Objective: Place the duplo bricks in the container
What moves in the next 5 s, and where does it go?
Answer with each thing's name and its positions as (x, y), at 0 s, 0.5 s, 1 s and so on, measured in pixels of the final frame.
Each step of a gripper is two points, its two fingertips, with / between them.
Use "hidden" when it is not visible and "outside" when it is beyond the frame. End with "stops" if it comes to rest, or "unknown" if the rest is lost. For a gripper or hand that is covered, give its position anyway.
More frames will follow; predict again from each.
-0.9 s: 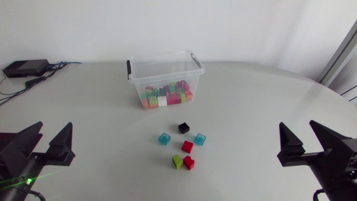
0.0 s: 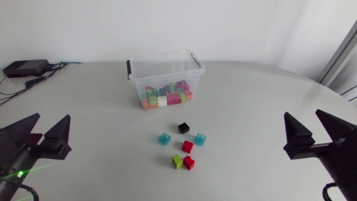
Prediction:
translucent blue brick: (165, 138) (165, 138) (165, 138) (165, 138) (165, 138) (165, 138) (163, 136) (158, 123) (152, 98) (149, 77) (151, 63)
translucent blue brick: (200, 139) (200, 139) (200, 139) (200, 139) (200, 139) (200, 139) (200, 139) (200, 139) (200, 139) (200, 133) (198, 119)
robot's left gripper: (42, 116)/(74, 119) (70, 100)/(97, 105) (110, 114)/(130, 124) (137, 122)/(155, 133) (150, 130)/(167, 140) (155, 137)/(168, 145) (163, 138)/(169, 141) (154, 123)/(160, 126) (147, 99)/(153, 101) (149, 73)/(156, 75) (150, 61)/(156, 62)
robot's right gripper: (280, 116)/(313, 113) (275, 94)/(307, 92) (262, 105)/(290, 102) (251, 116)/(277, 109) (235, 129)/(257, 117) (228, 135)/(248, 122) (213, 145)/(229, 130) (199, 146)/(212, 130) (196, 148)/(207, 133) (200, 142)/(204, 137) (199, 126)/(203, 120)

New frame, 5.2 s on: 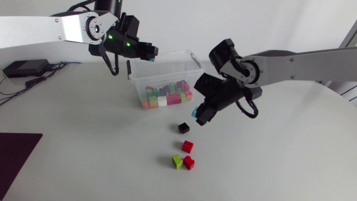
translucent blue brick: (151, 58) (147, 85) (147, 85) (147, 85) (147, 85) (147, 85) (147, 85) hidden hidden (147, 85) hidden
translucent blue brick: (197, 113) (192, 77) (185, 62) (180, 58) (177, 58) (177, 75) (180, 89) (180, 89) hidden (180, 89) (180, 89)
robot's left gripper: (148, 57)/(155, 58) (137, 53)/(153, 56) (134, 69)/(149, 79) (144, 94)/(156, 108) (142, 102)/(153, 117) (141, 105)/(152, 121) (160, 131)/(167, 150) (167, 146)/(175, 165) (170, 154)/(179, 172) (175, 159)/(179, 168) (163, 147)/(168, 154)
robot's right gripper: (197, 119)/(201, 113) (191, 83)/(196, 78) (183, 67)/(189, 64) (179, 64)/(185, 61) (174, 59)/(180, 56) (167, 63)/(183, 55) (202, 75)/(220, 66) (219, 117)/(237, 105) (219, 129)/(236, 114) (212, 147)/(228, 128) (197, 170)/(211, 148)

